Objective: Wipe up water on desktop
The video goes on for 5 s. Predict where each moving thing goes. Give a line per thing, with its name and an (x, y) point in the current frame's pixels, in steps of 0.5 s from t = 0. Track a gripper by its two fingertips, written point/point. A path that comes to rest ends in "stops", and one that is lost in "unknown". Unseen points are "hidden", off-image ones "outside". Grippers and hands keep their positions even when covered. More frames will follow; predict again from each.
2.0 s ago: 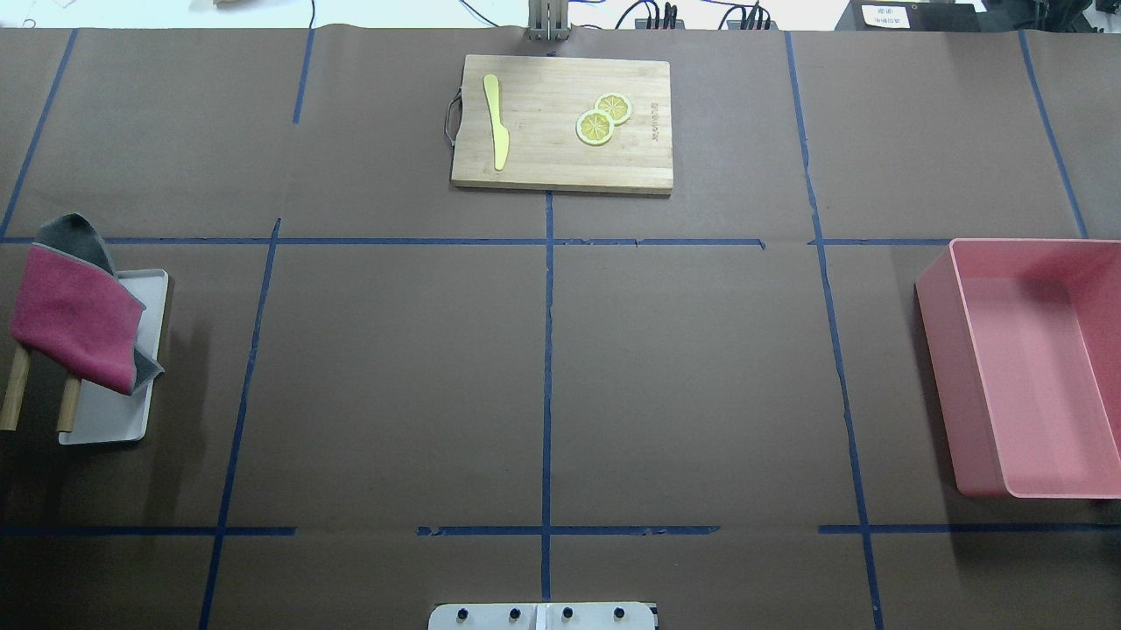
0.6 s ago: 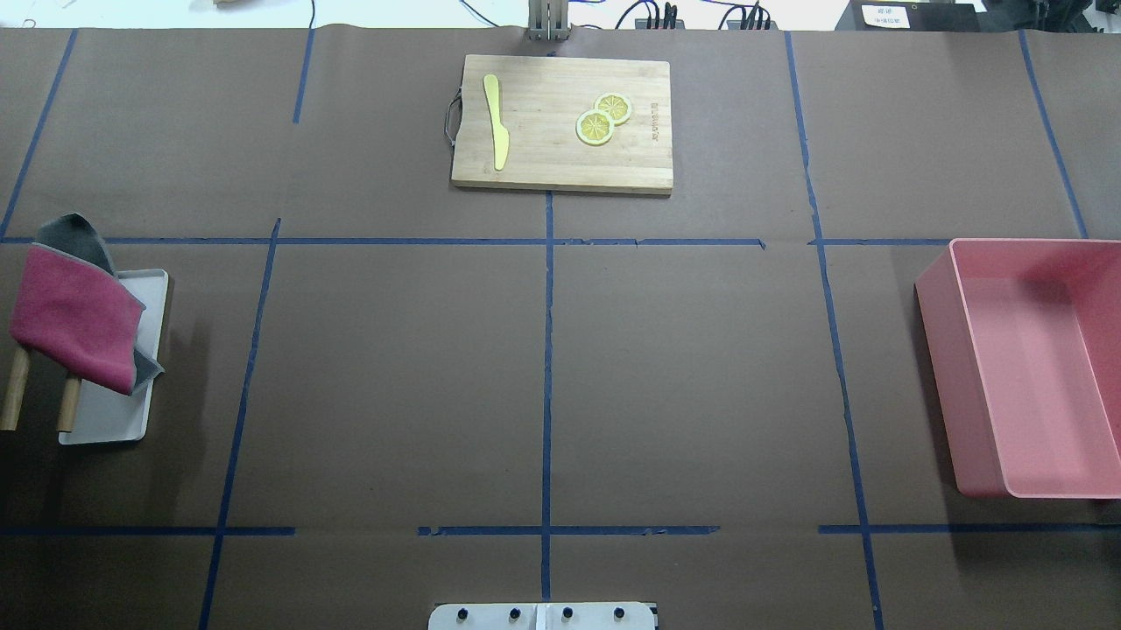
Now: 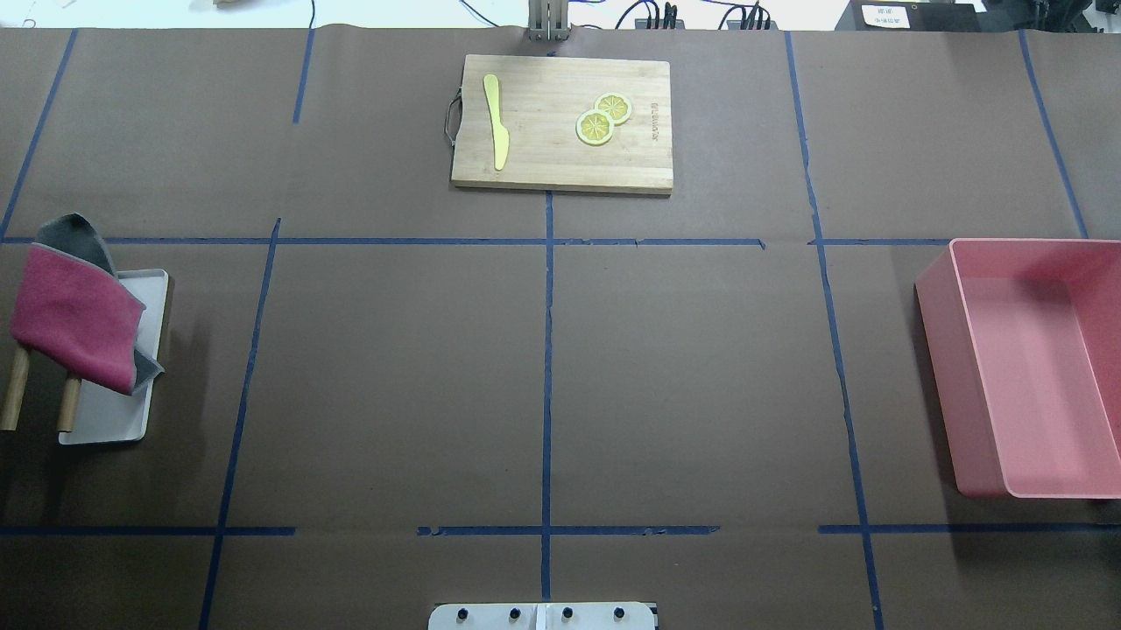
pink and grey cloth: (81, 308) (81, 308) (81, 308) (81, 308) (81, 308) (80, 309) (79, 313) (58, 282) (74, 209) (147, 170) (250, 186)
robot's left gripper: outside outside outside/(28, 279) outside/(45, 290) (9, 301)/(45, 294) (28, 301)/(31, 301) (30, 309)/(31, 309) (0, 280)/(1, 279) (13, 181)/(14, 180) (88, 121)/(88, 120) (222, 158)/(223, 158)
robot's right gripper: outside outside outside outside outside outside outside outside outside (974, 136)/(1035, 130) (778, 176)/(842, 156)

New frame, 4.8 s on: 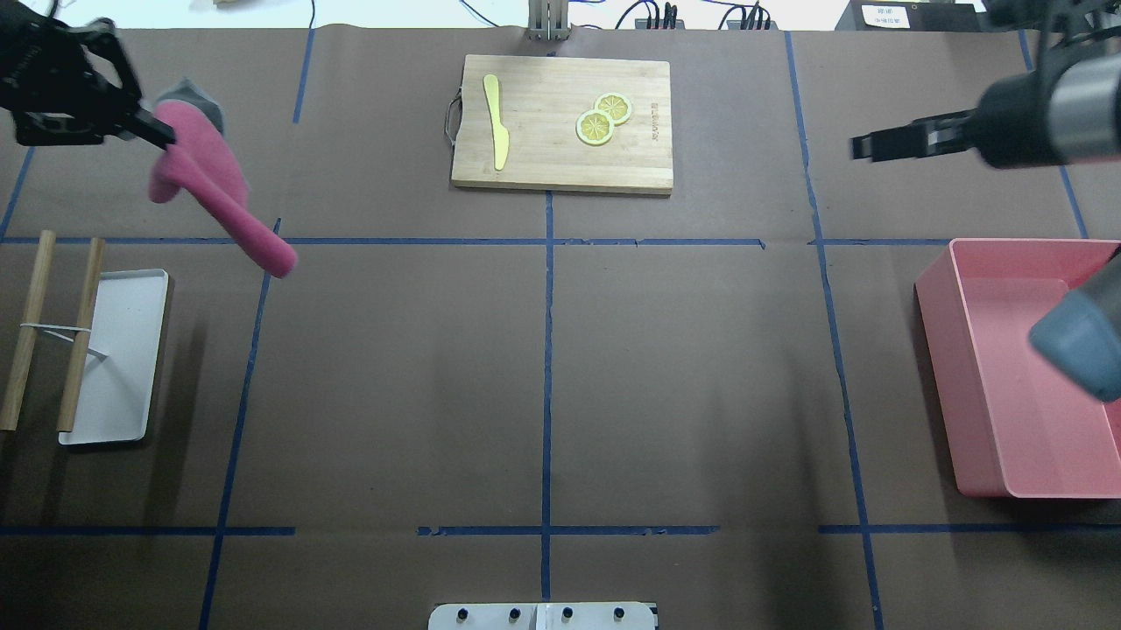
pink and grey cloth: (210, 175) (311, 204) (411, 232) (511, 261) (552, 286) (559, 293) (560, 294) (557, 295) (555, 296) (556, 317) (562, 335)
robot's left gripper: (169, 143)/(170, 142) (310, 182)/(310, 181) (425, 205)/(426, 204) (503, 225)/(504, 224) (550, 254)/(550, 253) (560, 265)/(561, 264) (562, 265)/(562, 265) (562, 265)/(562, 265) (561, 266)/(562, 265) (558, 268)/(564, 262) (522, 285)/(577, 229)
robot's right gripper: (852, 150)/(914, 137) (675, 230)/(741, 202) (576, 318)/(644, 280) (557, 345)/(622, 299) (553, 350)/(618, 304) (551, 351)/(615, 305) (551, 347)/(607, 308) (562, 334)/(587, 317) (573, 325)/(574, 324) stops

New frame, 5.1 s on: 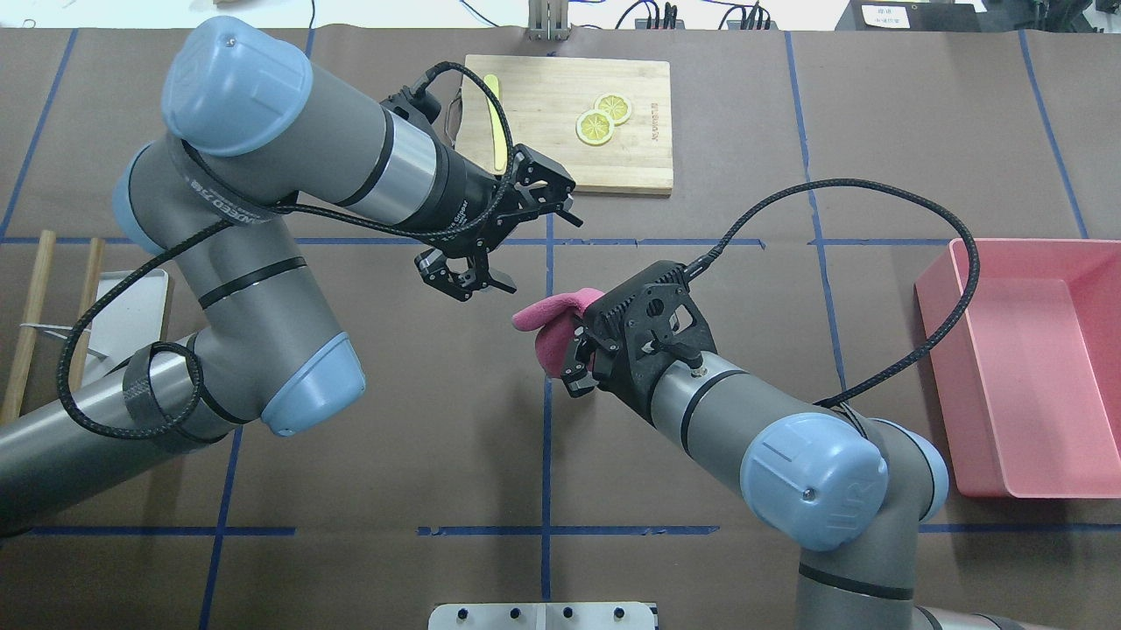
pink and grey cloth: (564, 333) (619, 330) (698, 347) (734, 361) (732, 397) (719, 452) (708, 387) (738, 345) (760, 311) (701, 364) (642, 418)
robot's left gripper: (515, 282)/(574, 222) (409, 228)/(467, 165) (258, 179)/(315, 117) (115, 128)/(181, 79) outside/(55, 130) outside/(1, 201) outside outside outside outside outside
robot's right gripper: (577, 321)/(579, 320) (619, 308)/(620, 307) (700, 324)/(702, 323) (742, 336)/(744, 336) (749, 383)/(751, 382) (725, 426)/(726, 426) (721, 360)/(722, 360) (767, 301)/(768, 301) (788, 284)/(790, 284) (720, 334)/(722, 334) (653, 411)/(655, 411)

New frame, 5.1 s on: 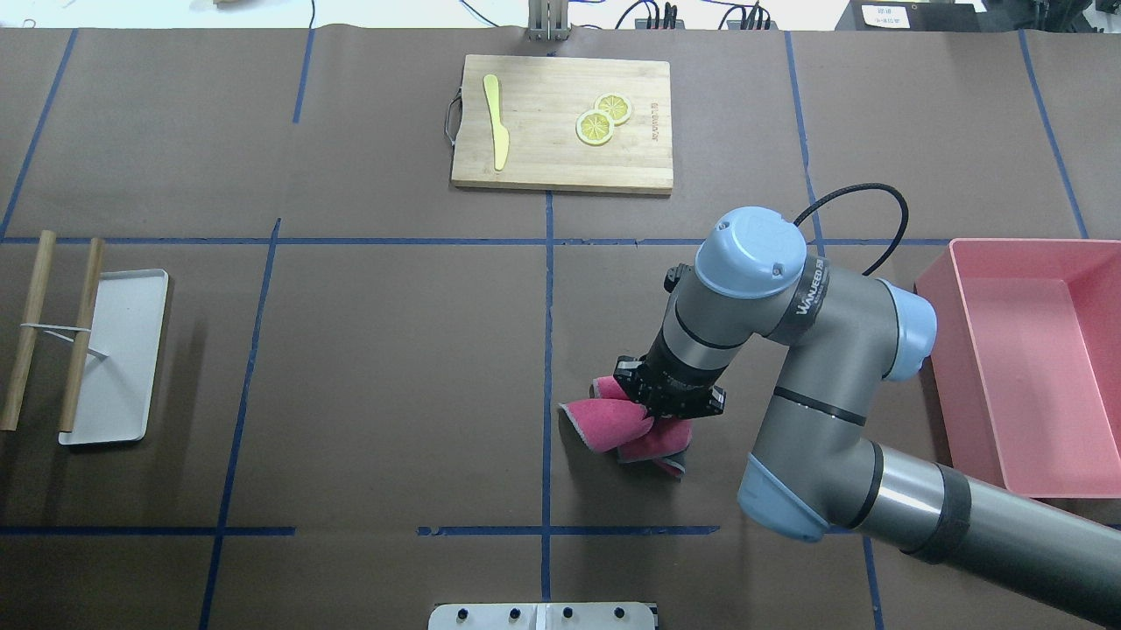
pink and grey cloth: (632, 427) (643, 418) (687, 375) (738, 330) (802, 297) (865, 264) (957, 280) (1051, 302) (1096, 323) (1058, 346) (1021, 369)
robot's right gripper: (649, 418)/(651, 419) (662, 403)/(664, 403) (713, 341)/(715, 342) (752, 307)/(753, 307) (797, 254)/(799, 255) (890, 231)/(891, 232) (1053, 234)/(1055, 235) outside outside outside outside

